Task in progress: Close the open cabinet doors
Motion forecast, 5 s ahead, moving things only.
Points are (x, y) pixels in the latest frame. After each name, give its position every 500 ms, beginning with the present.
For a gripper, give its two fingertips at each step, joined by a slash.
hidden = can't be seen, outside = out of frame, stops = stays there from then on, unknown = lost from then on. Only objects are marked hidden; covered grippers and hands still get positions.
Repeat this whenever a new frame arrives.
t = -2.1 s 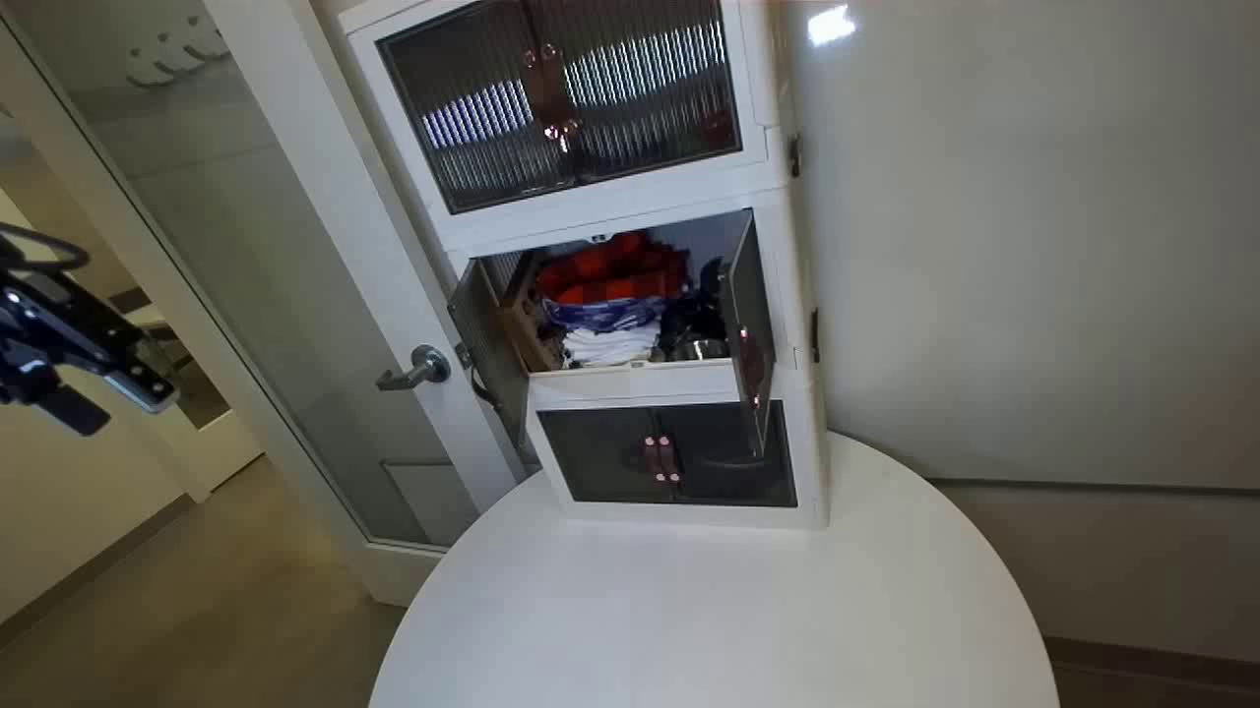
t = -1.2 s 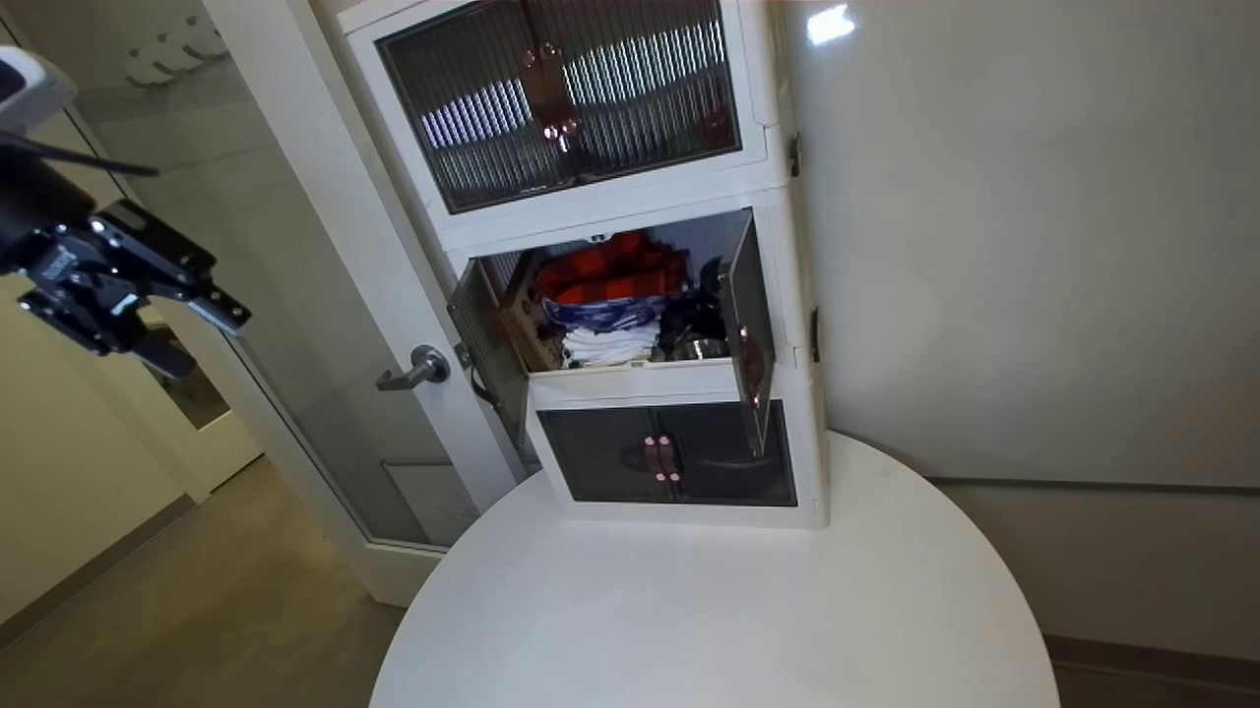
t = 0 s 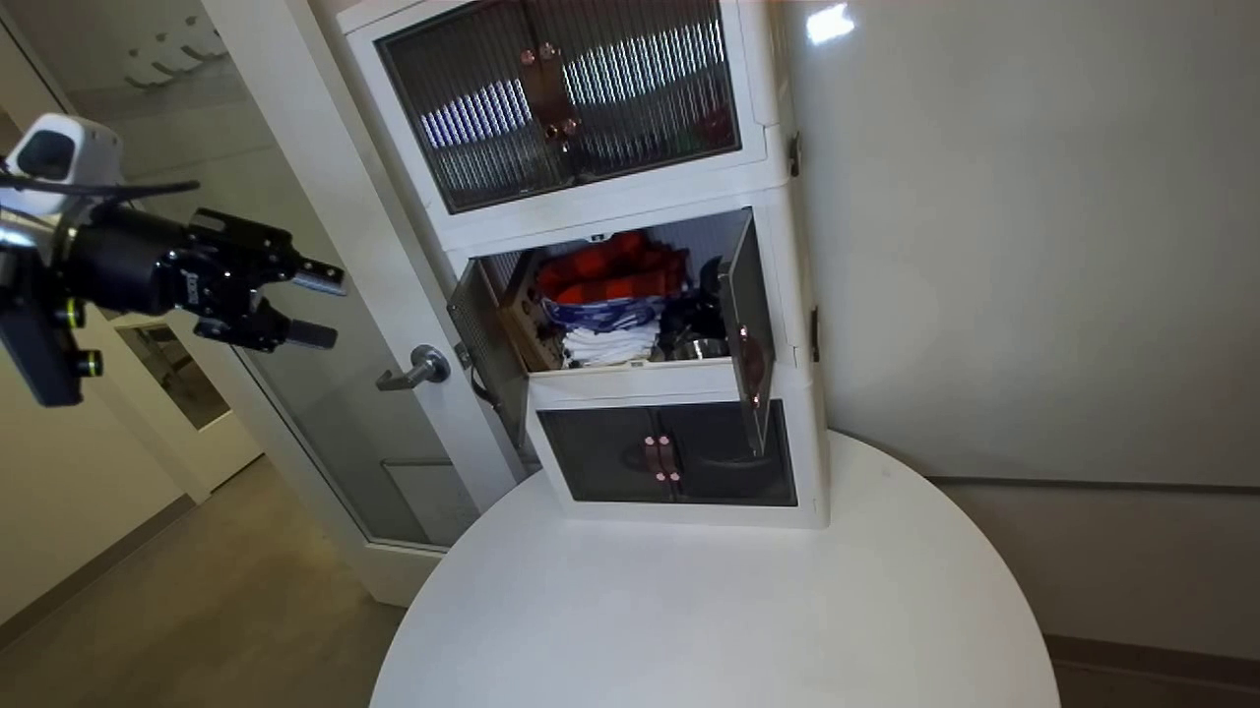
smoky ribbed cabinet door with brown handle: (490, 348) (490, 348) (490, 348) (490, 348) (490, 348) (505, 344) (514, 339) (529, 330) (542, 323) (549, 317) (555, 311)
gripper: (345, 284)/(334, 335) (387, 328)/(380, 348) (430, 332)/(430, 332) (439, 326)/(439, 327) (445, 307)/(445, 308) (471, 299)/(471, 299) (494, 292)/(494, 293) (528, 302)/(527, 303) (545, 283)/(545, 284) stops

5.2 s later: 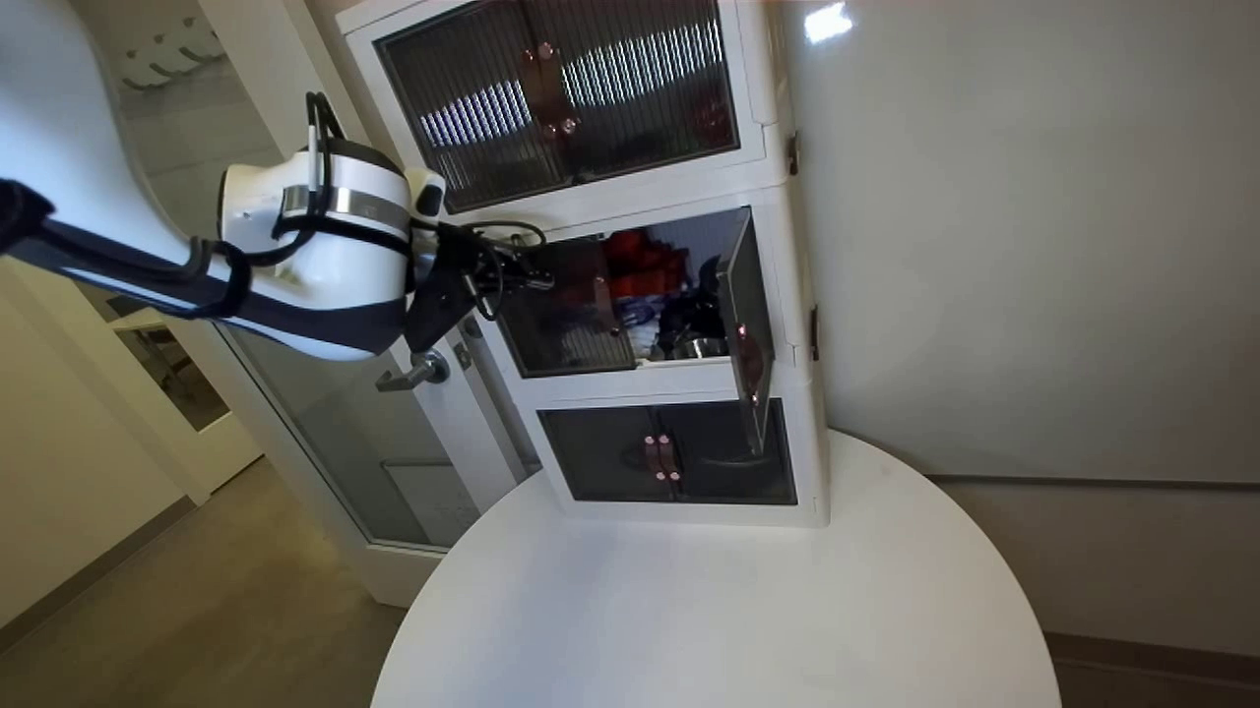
gripper: (546, 278)/(546, 279) (516, 274)/(515, 275) (474, 301)/(473, 302) (430, 270)/(429, 271) (416, 215)/(415, 215) (466, 218)/(465, 219) (576, 190)/(575, 191) (656, 215)/(655, 216) (684, 274)/(682, 274) (685, 290)/(684, 289) (765, 317)/(763, 317)

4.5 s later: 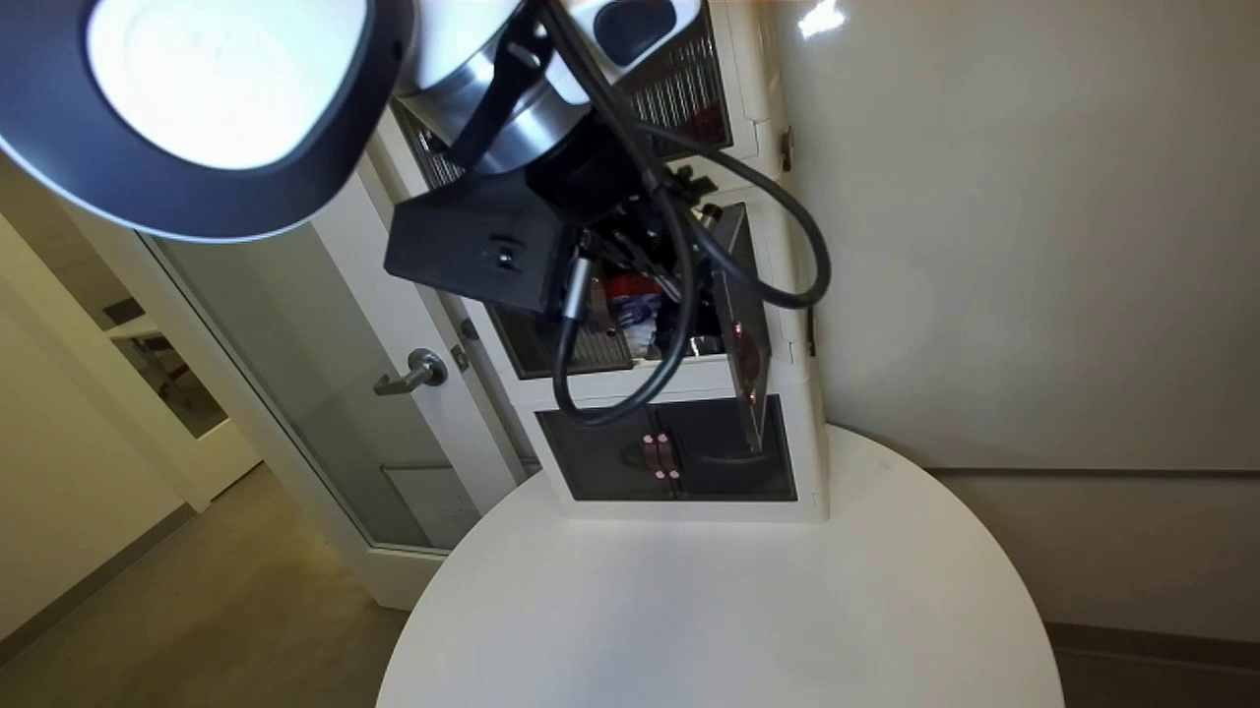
smoky ribbed cabinet door with brown handle: (748, 321) (748, 321) (748, 321) (748, 321) (748, 321) (728, 318) (707, 314) (695, 306) (691, 302) (689, 298) (685, 289)
gripper: (690, 293)/(689, 293) (771, 316)/(769, 316) (861, 291)/(859, 291) (907, 263)/(905, 264) (832, 269)/(831, 269) (798, 298)/(796, 298) (729, 302)/(728, 303) (653, 303)/(652, 303) (647, 273)/(646, 273) (636, 277)/(635, 277) (585, 267)/(584, 268)

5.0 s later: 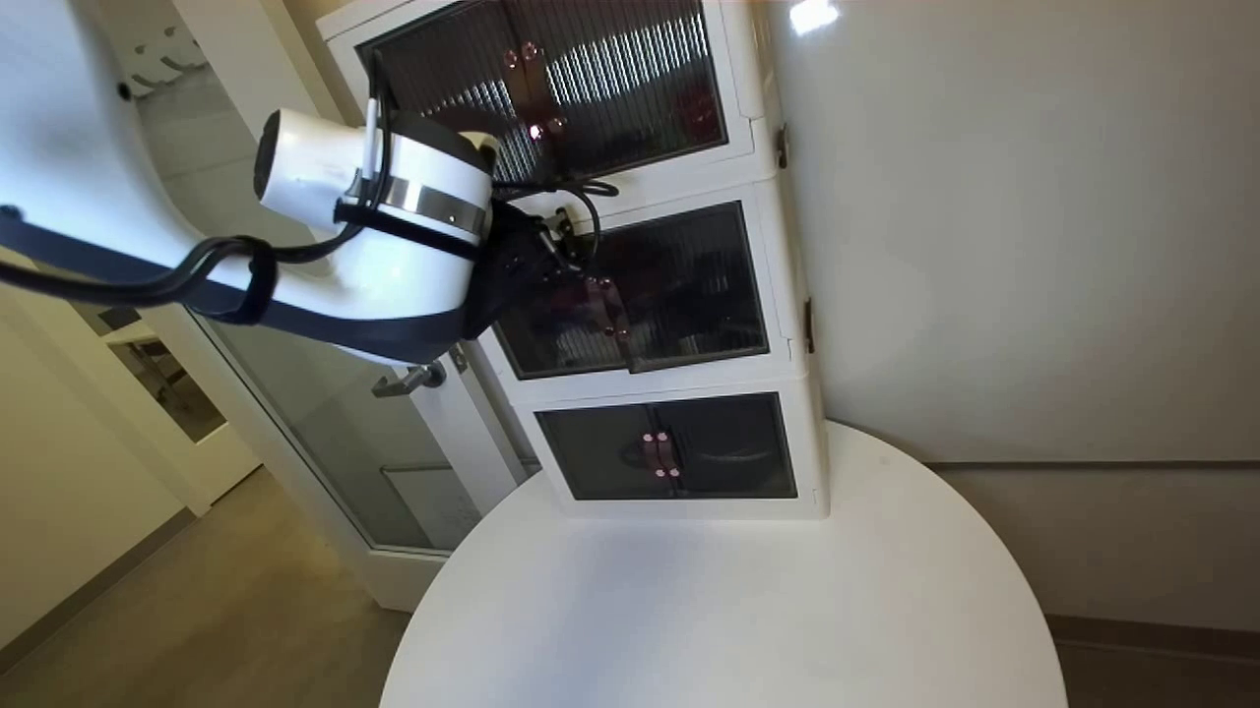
gripper: (585, 267)/(584, 268) (585, 258)/(584, 259) (582, 259)/(581, 260) (543, 273)/(542, 273) (543, 284)/(542, 284) (591, 258)/(590, 259) (604, 275)/(604, 275) (617, 270)/(616, 271) (622, 256)/(621, 257) (622, 260)/(622, 260) (588, 251)/(587, 252)

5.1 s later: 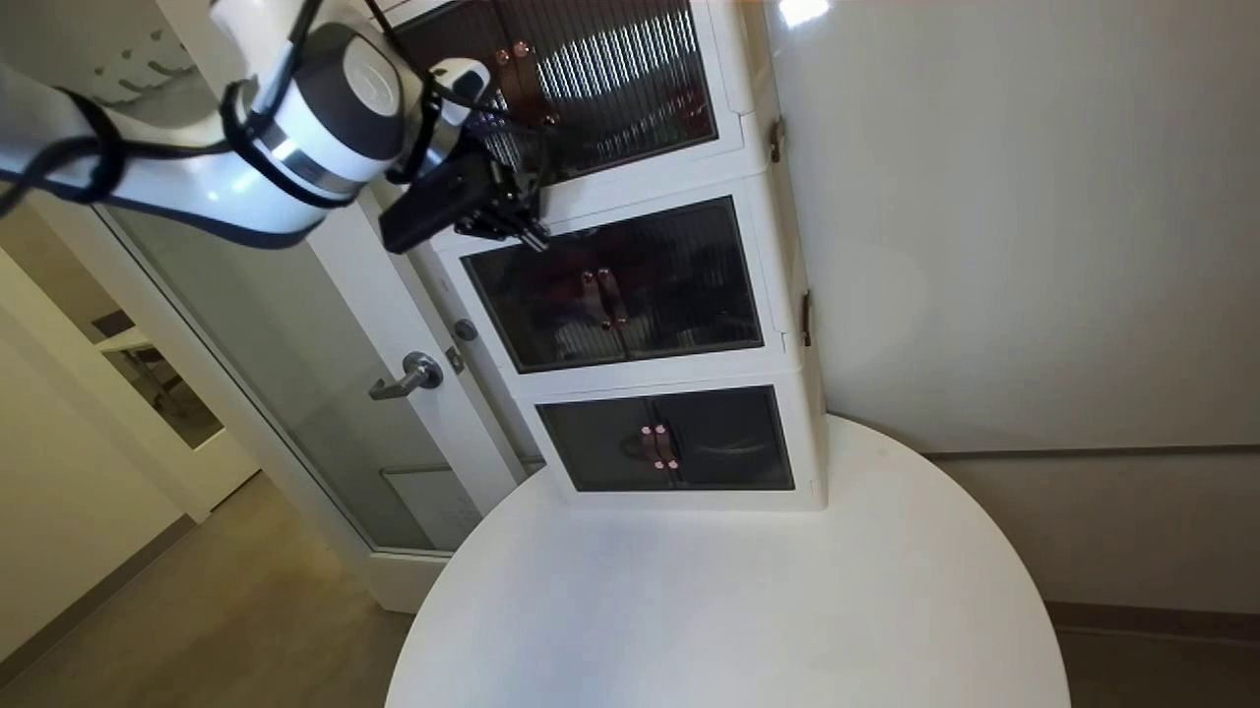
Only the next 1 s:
gripper: (557, 243)/(556, 243) (432, 247)/(431, 248) (346, 325)/(312, 329)

